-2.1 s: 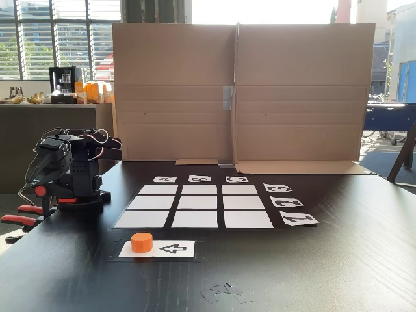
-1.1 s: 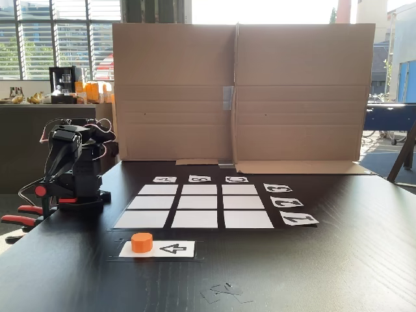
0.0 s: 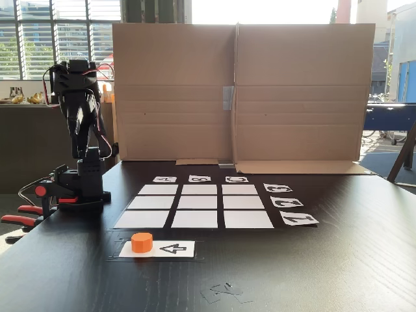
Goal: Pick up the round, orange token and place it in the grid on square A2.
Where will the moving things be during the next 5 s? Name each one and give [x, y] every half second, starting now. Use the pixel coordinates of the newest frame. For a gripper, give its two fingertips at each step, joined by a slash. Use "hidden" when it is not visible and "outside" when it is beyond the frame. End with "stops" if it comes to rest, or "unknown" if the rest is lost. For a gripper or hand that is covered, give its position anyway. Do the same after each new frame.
round orange token: [142, 242] [142, 242] [142, 242] [142, 242] [142, 242] [142, 242] [142, 242] [139, 234] [124, 205] [130, 176] [140, 165]
black robot gripper: [77, 157]/[82, 158] [92, 180]/[101, 180] [112, 195]/[122, 199] [126, 213]/[127, 220] [138, 232]/[128, 242] [140, 239]/[130, 250] [141, 243]/[136, 254] [138, 236]/[135, 244] [121, 207]/[122, 212] [123, 181]/[132, 179] [134, 170]/[147, 166]

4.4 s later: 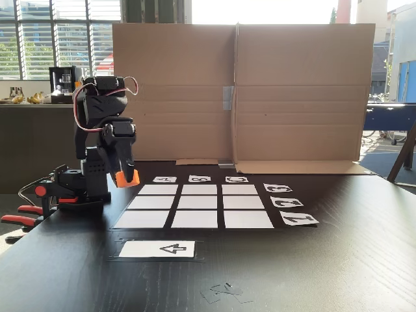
round orange token: [127, 179] [138, 167] [149, 155] [152, 158] [149, 171] [147, 183] [148, 194] [148, 197] [149, 198] [151, 197] [147, 199]
black robot gripper: [121, 183]/[129, 182] [132, 172]/[144, 169] [143, 161]/[159, 156] [146, 164]/[162, 158] [146, 176]/[159, 171] [145, 189]/[155, 183] [146, 200]/[156, 194] [147, 203]/[157, 197] [147, 203]/[157, 197] [150, 203]/[159, 196] [145, 205]/[155, 197]

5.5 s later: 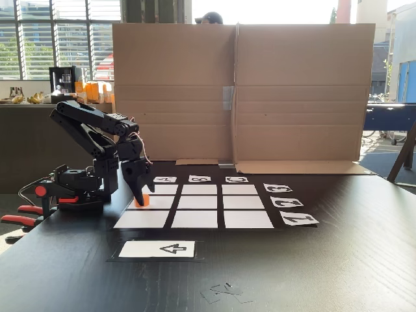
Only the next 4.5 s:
black robot gripper: [142, 206]/[153, 192] [159, 196]/[172, 174] [130, 160]/[149, 125] [90, 117]/[116, 69] [32, 99]/[50, 50] [21, 152]/[27, 116] [28, 187]/[28, 178] [30, 193]/[29, 190] stops

